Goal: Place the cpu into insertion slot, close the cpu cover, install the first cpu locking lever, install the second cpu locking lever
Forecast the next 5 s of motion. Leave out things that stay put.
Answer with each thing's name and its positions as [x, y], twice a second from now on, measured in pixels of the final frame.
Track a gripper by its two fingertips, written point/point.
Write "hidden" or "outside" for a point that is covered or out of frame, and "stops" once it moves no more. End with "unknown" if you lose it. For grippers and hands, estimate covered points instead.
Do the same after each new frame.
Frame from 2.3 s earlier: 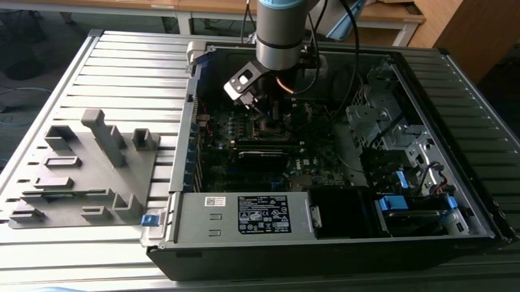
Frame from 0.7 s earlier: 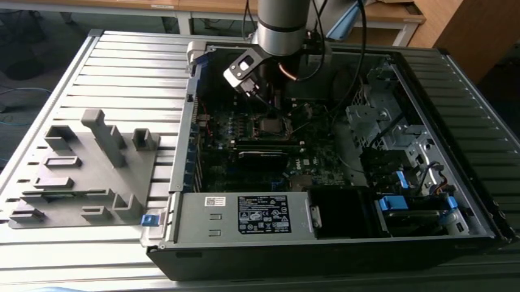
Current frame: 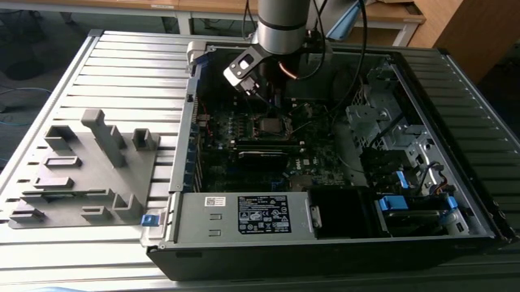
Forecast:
gripper: [274, 116]/[274, 116] [274, 115]/[274, 115] [274, 113]/[274, 113] [275, 111]/[275, 111] [275, 108]/[275, 108] [275, 106]/[275, 106] [275, 106]/[275, 106] [276, 106]/[276, 106] [277, 106]/[277, 106] [277, 106]/[277, 106] [282, 106]/[282, 106]

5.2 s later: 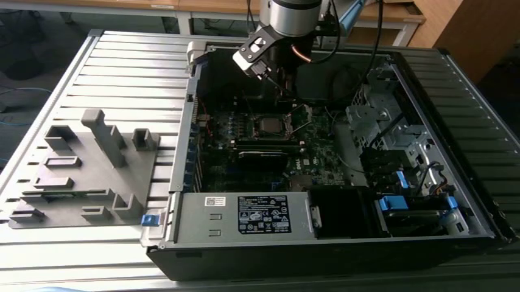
gripper: [282, 106]/[282, 106] [282, 106]/[282, 106] [283, 106]/[283, 106] [285, 106]/[285, 106] [287, 106]/[287, 106] [288, 106]/[288, 106] [289, 106]/[289, 106] [290, 106]/[290, 106] [292, 106]/[292, 106] [295, 106]/[294, 106] [298, 106]/[298, 106]

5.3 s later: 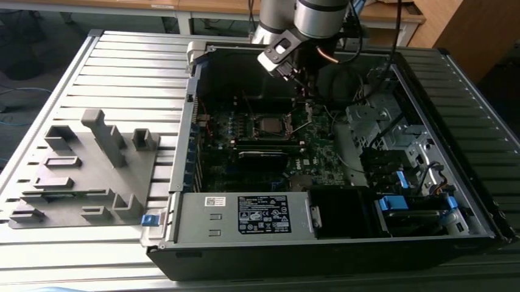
gripper: [300, 106]/[300, 106] [304, 106]/[304, 106] [307, 106]/[307, 106] [312, 106]/[311, 106] [316, 106]/[316, 106] [320, 106]/[320, 106] [320, 106]/[320, 106] [320, 107]/[320, 106] [320, 108]/[320, 108] [320, 110]/[320, 110] [319, 112]/[319, 112]

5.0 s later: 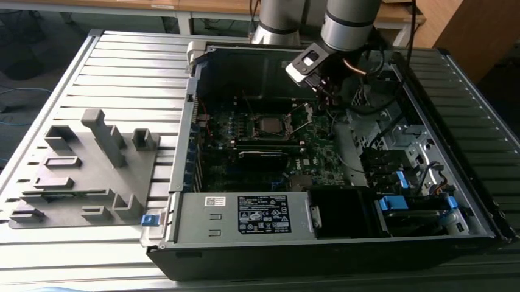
metal cpu cover: [299, 118] [299, 118] [299, 118] [299, 118] [295, 116] [291, 115] [287, 115] [284, 116] [280, 116] stops
gripper: [319, 112]/[319, 112] [319, 113]/[319, 112] [319, 113]/[319, 112] [316, 113]/[316, 113] [309, 113]/[309, 113] [303, 113]/[303, 113] [296, 113]/[296, 113] [291, 113]/[291, 113] [290, 113]/[290, 113] [290, 113]/[290, 113] [284, 114]/[284, 113]

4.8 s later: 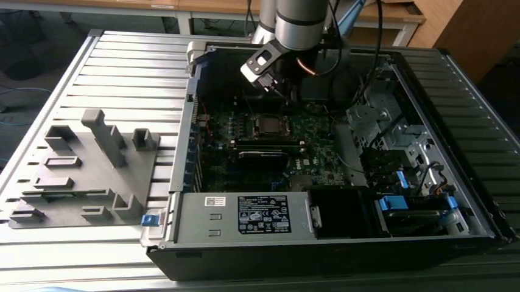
gripper: [287, 113]/[287, 113] [280, 114]/[280, 114] stops

